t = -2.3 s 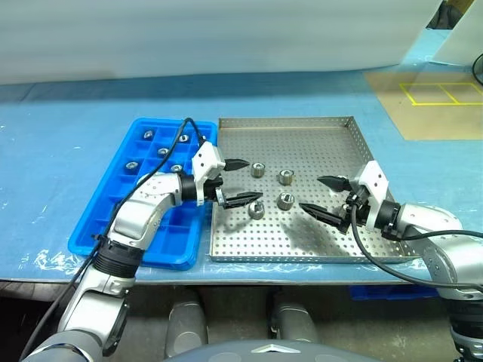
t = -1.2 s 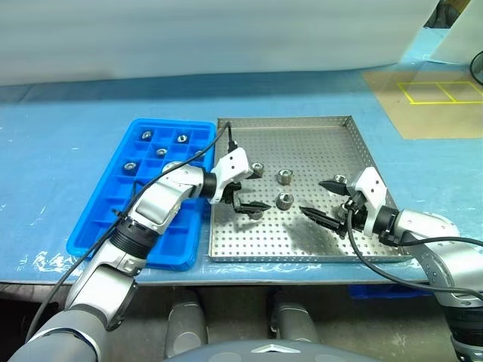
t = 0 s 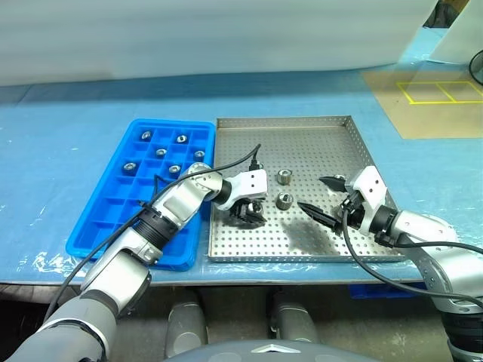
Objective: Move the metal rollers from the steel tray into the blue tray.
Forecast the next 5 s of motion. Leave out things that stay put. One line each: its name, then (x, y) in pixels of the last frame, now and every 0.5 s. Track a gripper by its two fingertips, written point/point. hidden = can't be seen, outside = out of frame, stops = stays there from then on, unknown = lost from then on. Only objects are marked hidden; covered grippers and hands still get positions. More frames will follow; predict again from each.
metal roller: (255, 209) (250, 206) (241, 187) (223, 173) (196, 168) (165, 176) (147, 182) (147, 179) (161, 181) hidden (119, 204)
metal roller: (257, 170) (257, 170) (257, 170) (262, 170) (272, 171) hidden hidden hidden hidden (291, 175) (274, 172)
metal roller: (285, 201) (285, 201) (285, 201) (289, 203) (298, 206) (312, 210) (324, 216) (328, 218) (328, 218) (320, 214) (300, 206)
left gripper: (263, 199)/(266, 221) (260, 199)/(263, 216) (252, 179)/(257, 193) (232, 163)/(241, 177) (202, 160)/(212, 168) (167, 170)/(178, 173) (148, 176)/(159, 177) (148, 173)/(158, 175) (147, 170)/(168, 178) (182, 150)/(207, 162) (225, 138)/(247, 157)
right gripper: (318, 179)/(297, 202) (317, 177)/(296, 201) (303, 172)/(284, 197) (281, 166)/(267, 192) (261, 164)/(251, 192) (244, 165)/(240, 195) (236, 167)/(234, 197) (236, 168)/(232, 198) (237, 168)/(234, 198) (258, 165)/(250, 193) (292, 168)/(275, 193)

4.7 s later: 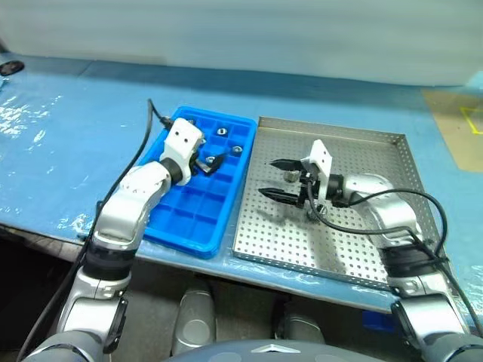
metal roller: (291, 175) (262, 170) (259, 170) (259, 170) (258, 169) (257, 169) (257, 169) (265, 170) stops
metal roller: (316, 212) (289, 202) stops
left gripper: (200, 140)/(226, 154) (241, 137)/(262, 159) (251, 143)/(266, 164) (255, 152)/(269, 172) (256, 154)/(268, 173) (256, 155)/(268, 172) (253, 160)/(265, 177) (252, 162)/(259, 172) (255, 162)/(263, 172) (257, 162)/(268, 176) (260, 164)/(271, 177)
right gripper: (268, 163)/(257, 190) (309, 171)/(287, 195) (318, 175)/(296, 196) (321, 177)/(297, 198) (319, 177)/(295, 197) (317, 176)/(293, 196) (314, 175)/(289, 195) (311, 176)/(287, 197) stops

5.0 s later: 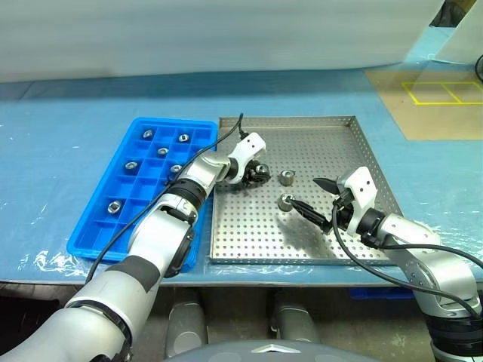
metal roller: (262, 170) (253, 154) (221, 155) (194, 163) (168, 170) (175, 173) (177, 176) hidden hidden (136, 195) (136, 195)
metal roller: (286, 201) (286, 203) (294, 205) (306, 208) (318, 212) (316, 211) (317, 212) (306, 208) (292, 203) (281, 200) (281, 200)
metal roller: hidden hidden (351, 218) hidden hidden hidden hidden hidden hidden (342, 210) (342, 210)
left gripper: (260, 164)/(271, 177) (251, 148)/(263, 160) (221, 151)/(232, 159) (193, 158)/(205, 165) (166, 164)/(177, 171) (173, 167)/(185, 175) (177, 155)/(203, 158) (215, 150)/(237, 162) (247, 155)/(264, 171) (273, 159)/(287, 179) (277, 160)/(289, 181)
right gripper: (312, 179)/(288, 200) (300, 173)/(278, 196) (272, 167)/(257, 191) (259, 167)/(248, 192) (246, 167)/(239, 194) (251, 170)/(241, 197) (252, 168)/(243, 195) (278, 174)/(263, 199) (303, 183)/(282, 205) (325, 188)/(301, 208) (327, 188)/(302, 208)

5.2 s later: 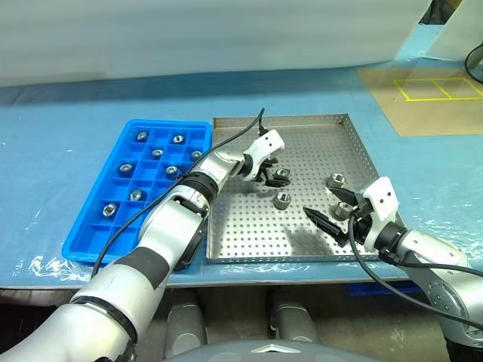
metal roller: (109, 210) (109, 210) hidden hidden hidden hidden hidden (160, 182) (165, 180) hidden (112, 207)
metal roller: (136, 195) (136, 195) hidden hidden hidden hidden hidden (186, 175) (189, 174) (188, 174) hidden
metal roller: (282, 176) (279, 173) (265, 167) (249, 161) (232, 154) (203, 166) (177, 186) (166, 203) (166, 207) hidden hidden
metal roller: (281, 200) (281, 200) (286, 202) (291, 204) (297, 206) (309, 209) (318, 212) (325, 217) (328, 218) (311, 211) (288, 202)
metal roller: (342, 210) (342, 210) hidden hidden hidden hidden hidden hidden (402, 248) hidden hidden
left gripper: (278, 161)/(291, 183) (282, 165)/(290, 178) (269, 161)/(275, 171) (251, 154)/(258, 164) (232, 148)/(241, 157) (200, 161)/(212, 168) (174, 183)/(185, 189) (162, 198)/(175, 204) (170, 189)/(189, 195) (200, 161)/(226, 168) (237, 154)/(254, 170)
right gripper: (328, 188)/(303, 207) (328, 188)/(302, 207) (307, 181)/(286, 202) (282, 172)/(265, 196) (257, 164)/(245, 190) (241, 168)/(235, 195) (234, 171)/(231, 200) (230, 173)/(227, 201) (235, 171)/(231, 200) (265, 169)/(255, 195) (294, 178)/(278, 200)

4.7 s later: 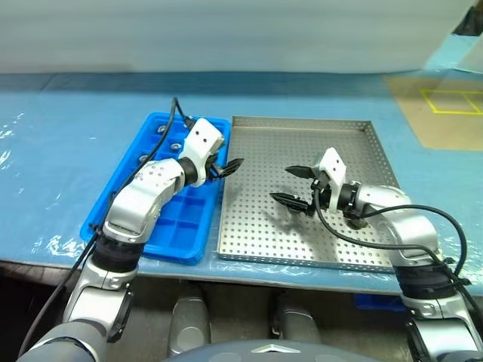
metal roller: hidden (112, 207) hidden hidden hidden hidden hidden hidden (151, 185) stops
metal roller: (295, 205) (284, 200) (284, 200) (284, 200) (278, 190) (266, 174) (250, 165) (227, 173) (205, 181) (195, 187) (191, 190)
metal roller: (357, 219) hidden hidden hidden hidden hidden (351, 217) (365, 225) (379, 233) (385, 237) (385, 237)
left gripper: (219, 151)/(244, 159) (250, 157)/(261, 178) (250, 162)/(260, 184) (250, 166)/(258, 190) (244, 170)/(252, 193) (233, 174)/(244, 196) (219, 180)/(232, 201) (205, 187)/(220, 208) (191, 195)/(208, 215) (184, 197)/(203, 218) (182, 197)/(201, 216)
right gripper: (285, 169)/(269, 194) (301, 183)/(283, 204) (297, 188)/(280, 207) (292, 193)/(276, 209) (281, 184)/(269, 197) (269, 168)/(257, 180) (252, 158)/(242, 170) (229, 166)/(221, 180) (207, 173)/(201, 189) (197, 180)/(192, 197) (193, 182)/(188, 200)

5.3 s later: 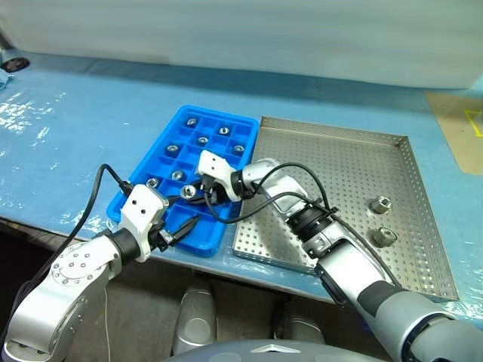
metal roller: (153, 183) hidden hidden (111, 205) (110, 207) (109, 208) (109, 209) (108, 210) (117, 204) (128, 196) (137, 190)
metal roller: (178, 176) (169, 179) (158, 183) (139, 191) (137, 193) (137, 194) (136, 194) (135, 195) (144, 191) (155, 185) (164, 180)
metal roller: hidden hidden hidden hidden hidden (118, 238) (118, 238) hidden hidden hidden (142, 222)
metal roller: (385, 237) (374, 230) (359, 221) (341, 210) (339, 210) (339, 210) (338, 208) (309, 187) (273, 178) (237, 172) (208, 167)
left gripper: (181, 197)/(201, 216) (202, 187)/(219, 207) (229, 176)/(241, 198) (254, 177)/(263, 199) (267, 177)/(275, 200) (270, 175)/(278, 198) (268, 173)/(277, 195) (253, 171)/(264, 192) (234, 179)/(247, 200) (214, 191)/(230, 210) (198, 200)/(217, 218)
right gripper: (190, 184)/(186, 201) (230, 167)/(221, 187) (281, 146)/(264, 168) (340, 172)/(316, 186) (358, 194)/(331, 201) (353, 199)/(327, 205) (342, 201)/(326, 207) (309, 181)/(295, 189) (273, 170)/(260, 181) (238, 164)/(226, 177) (209, 158)/(198, 173)

